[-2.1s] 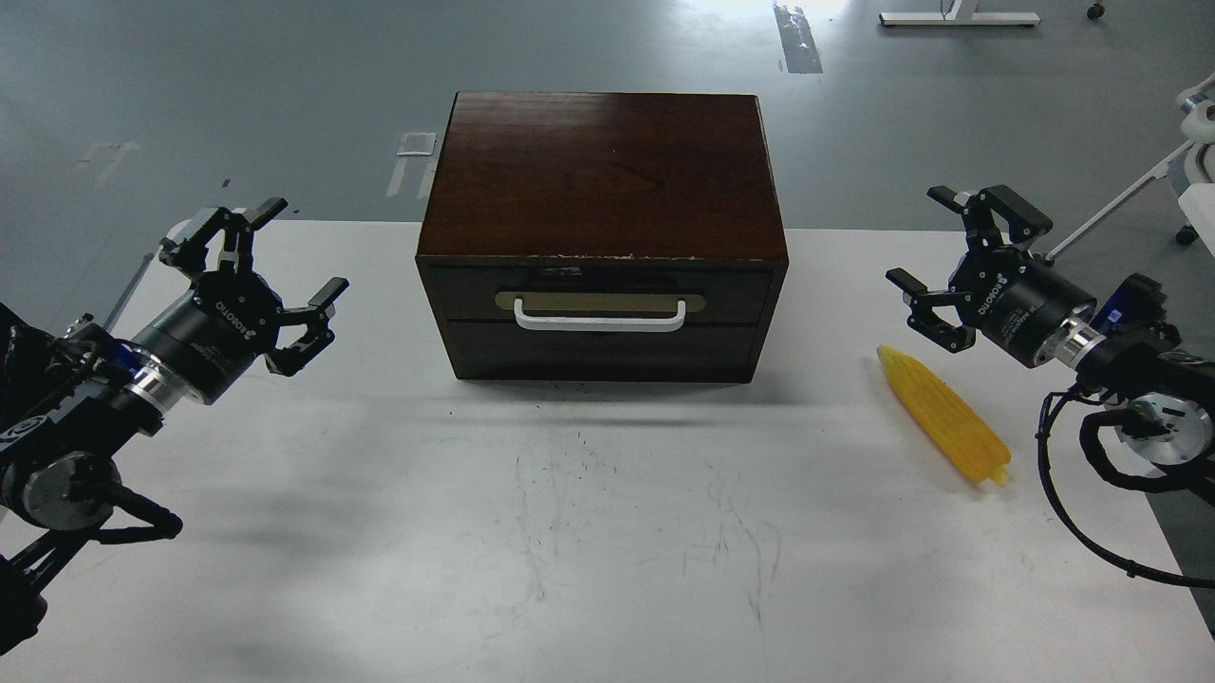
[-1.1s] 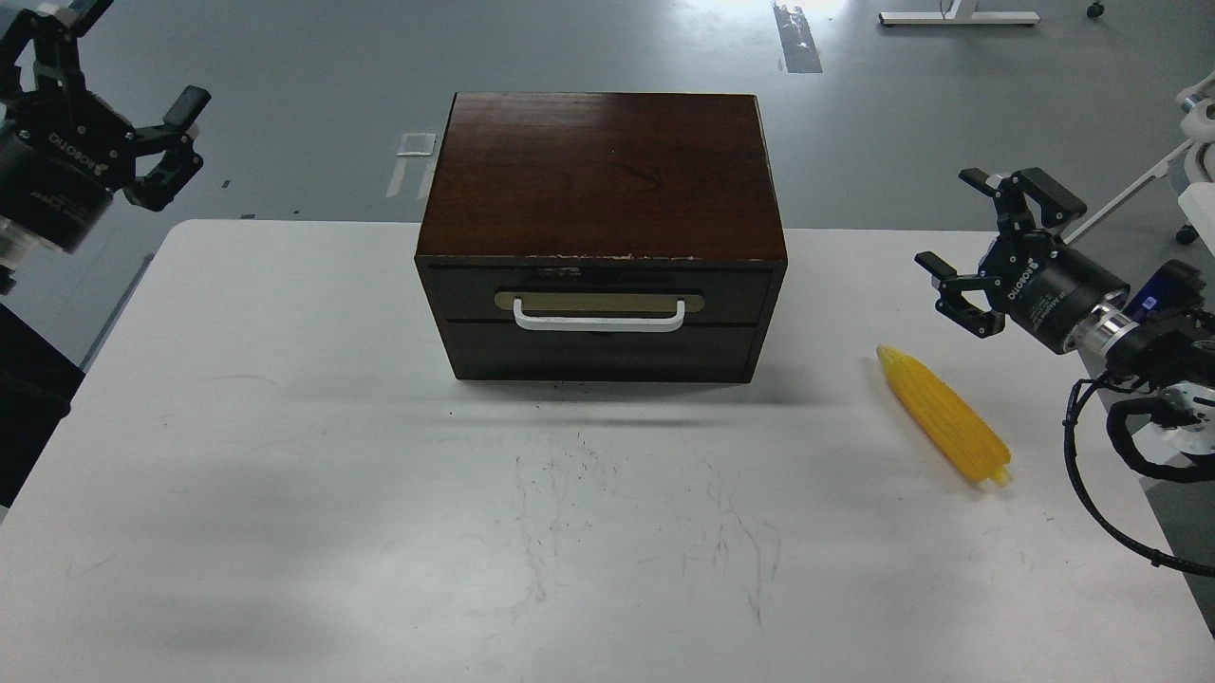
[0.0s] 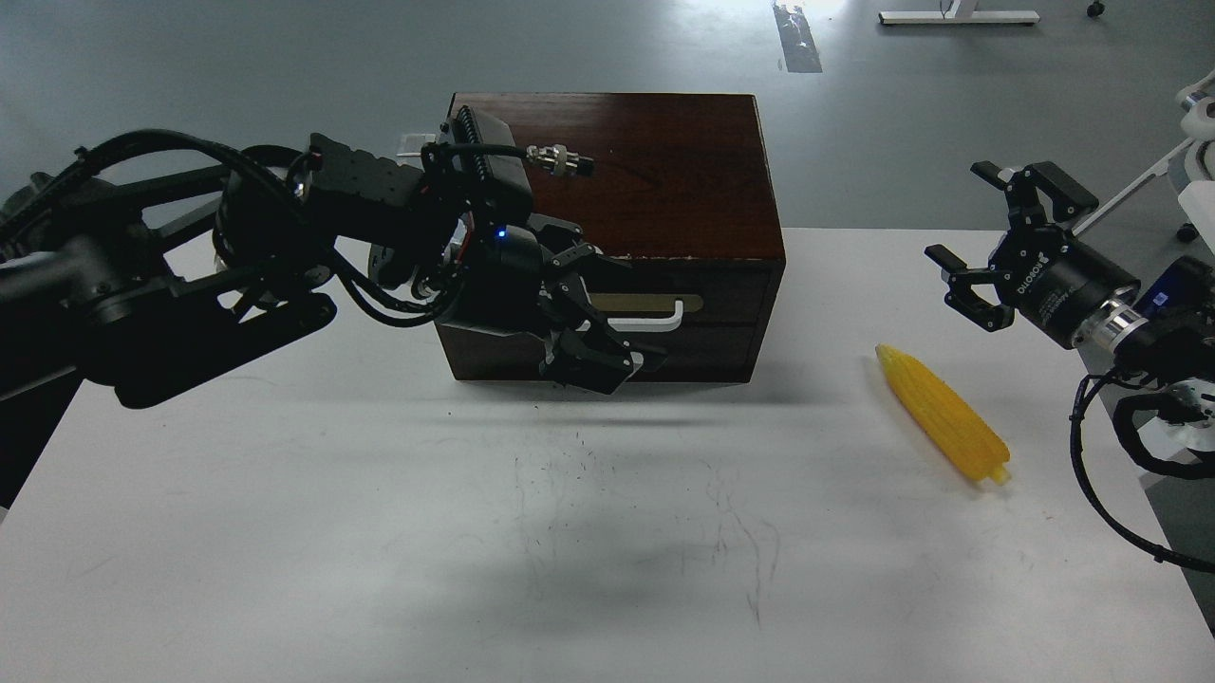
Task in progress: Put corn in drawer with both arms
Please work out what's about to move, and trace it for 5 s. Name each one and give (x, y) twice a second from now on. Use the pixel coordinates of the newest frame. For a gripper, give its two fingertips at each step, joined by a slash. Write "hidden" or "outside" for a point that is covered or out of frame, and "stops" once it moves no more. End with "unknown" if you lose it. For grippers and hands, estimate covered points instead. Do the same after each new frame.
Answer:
dark wooden drawer with white handle: (600, 292) (600, 292) (600, 292) (600, 292) (600, 292) (604, 310) (605, 329) (600, 340) stops
robot's left gripper: (665, 362)/(635, 282) (641, 381)/(615, 304) (639, 384)/(612, 310) (632, 385)/(604, 312) (620, 397)/(593, 325) (639, 436)/(617, 359) (641, 482)/(627, 397) (630, 505)/(620, 417) stops
robot's right gripper: (983, 169)/(938, 246) (990, 163)/(943, 241) (1003, 169)/(955, 245) (1003, 176)/(956, 252) stops

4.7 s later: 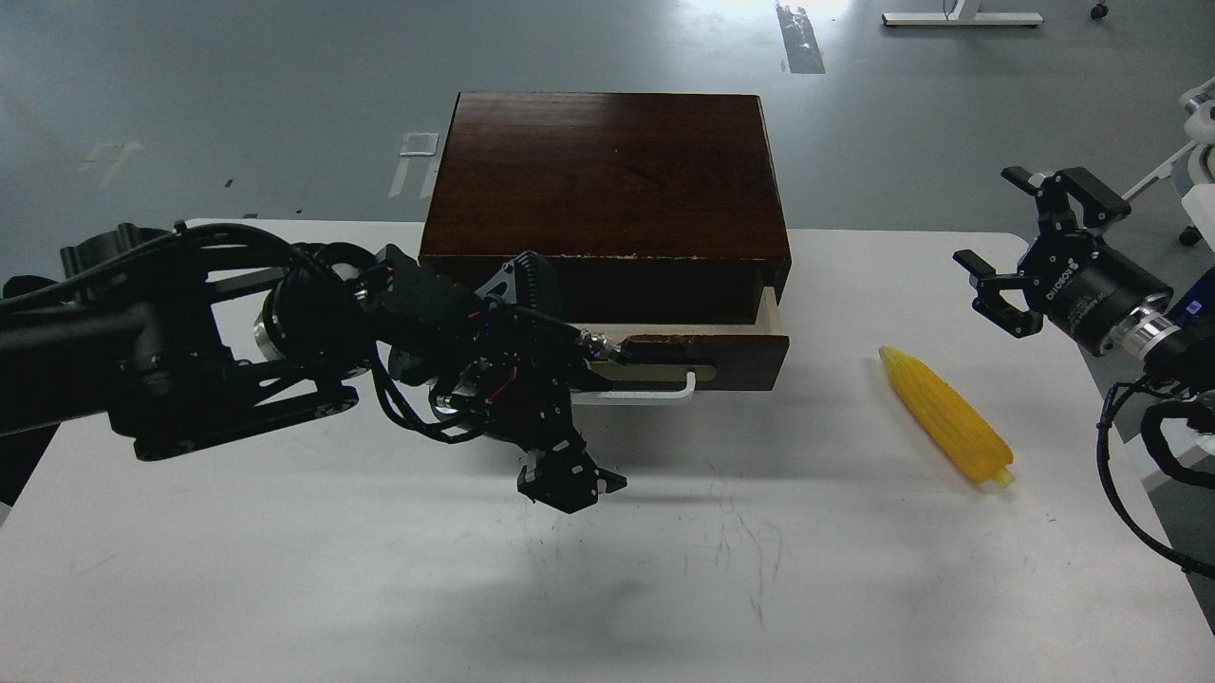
yellow corn cob: (944, 414) (944, 414) (944, 414) (944, 414) (944, 414) (944, 414) (944, 414) (944, 414) (944, 414) (938, 354) (816, 205)
robot's left gripper: (630, 496)/(620, 407) (628, 494)/(618, 406) (630, 493)/(620, 404) (626, 468)/(617, 378) (616, 366)/(586, 285) (373, 49)/(392, 136) (240, 90)/(296, 177) (248, 109)/(310, 192) (251, 111)/(312, 195) (251, 112)/(312, 195) (235, 89)/(302, 174)
robot's right gripper: (1013, 174)/(965, 251) (1012, 172)/(964, 249) (1013, 172)/(964, 249) (1013, 173)/(964, 250) (1022, 172)/(973, 249) (1018, 162)/(986, 241) (979, 301)/(1029, 322) (952, 398)/(1011, 394) (922, 424)/(957, 419) (942, 408)/(946, 407) (838, 178)/(843, 174)

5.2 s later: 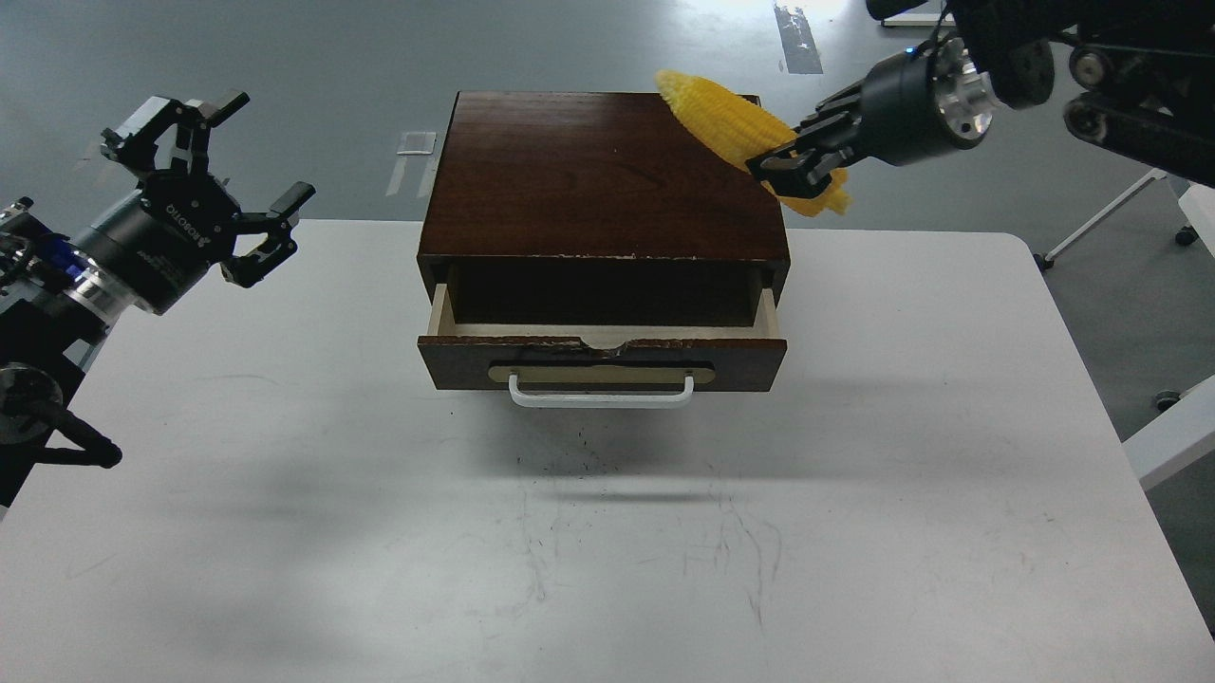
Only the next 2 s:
yellow corn cob: (750, 142) (587, 248) (598, 283) (615, 309) hidden
robot's right gripper: (746, 172)/(751, 167) (616, 276)/(619, 268) (625, 314)/(638, 272) (625, 318)/(653, 240) (608, 111)/(664, 130)

